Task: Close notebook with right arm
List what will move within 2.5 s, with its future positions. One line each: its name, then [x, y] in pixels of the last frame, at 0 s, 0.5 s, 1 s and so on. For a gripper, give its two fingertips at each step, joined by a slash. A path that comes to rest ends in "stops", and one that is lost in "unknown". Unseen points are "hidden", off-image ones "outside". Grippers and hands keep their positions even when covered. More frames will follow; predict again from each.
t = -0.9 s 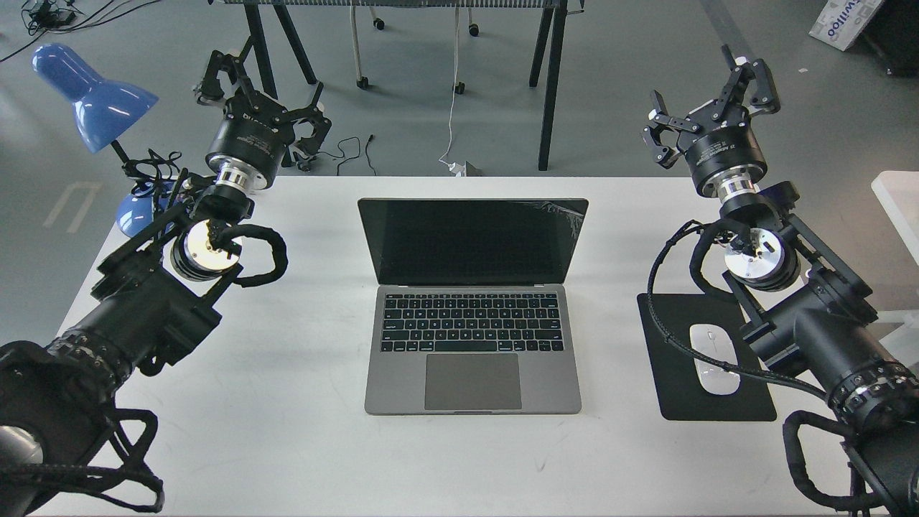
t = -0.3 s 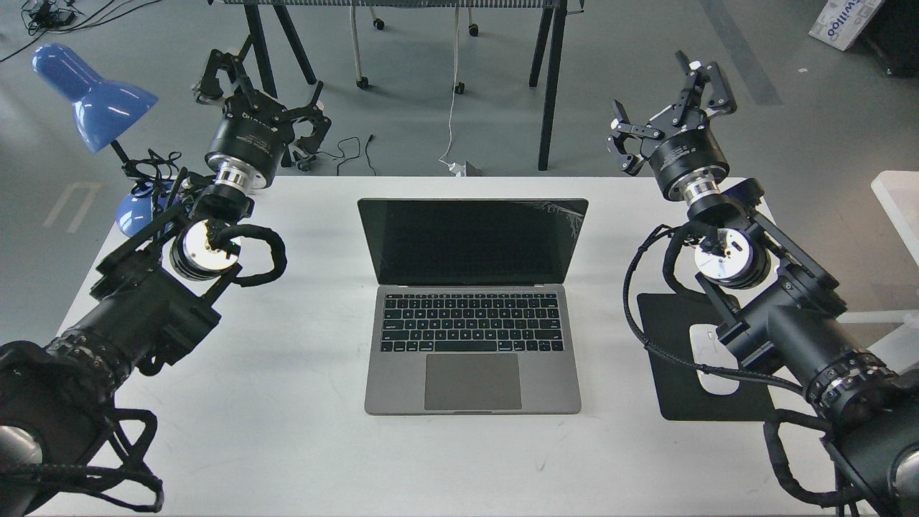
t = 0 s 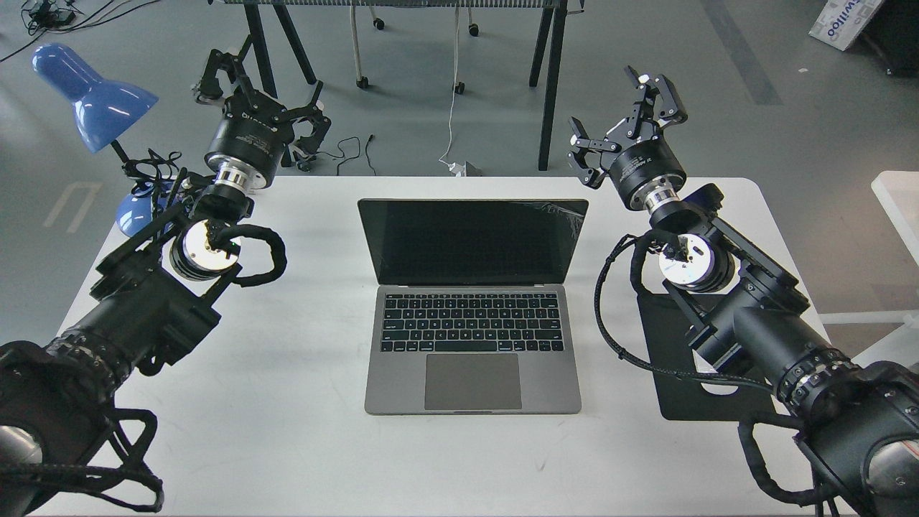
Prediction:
grey laptop: [472, 304] [472, 322] [472, 349] stops
robot's right gripper: [621, 70]/[570, 116] [576, 113]/[532, 165] [585, 162]/[546, 216] [558, 237]/[533, 291] [554, 287]/[539, 341] [560, 297]/[546, 350]

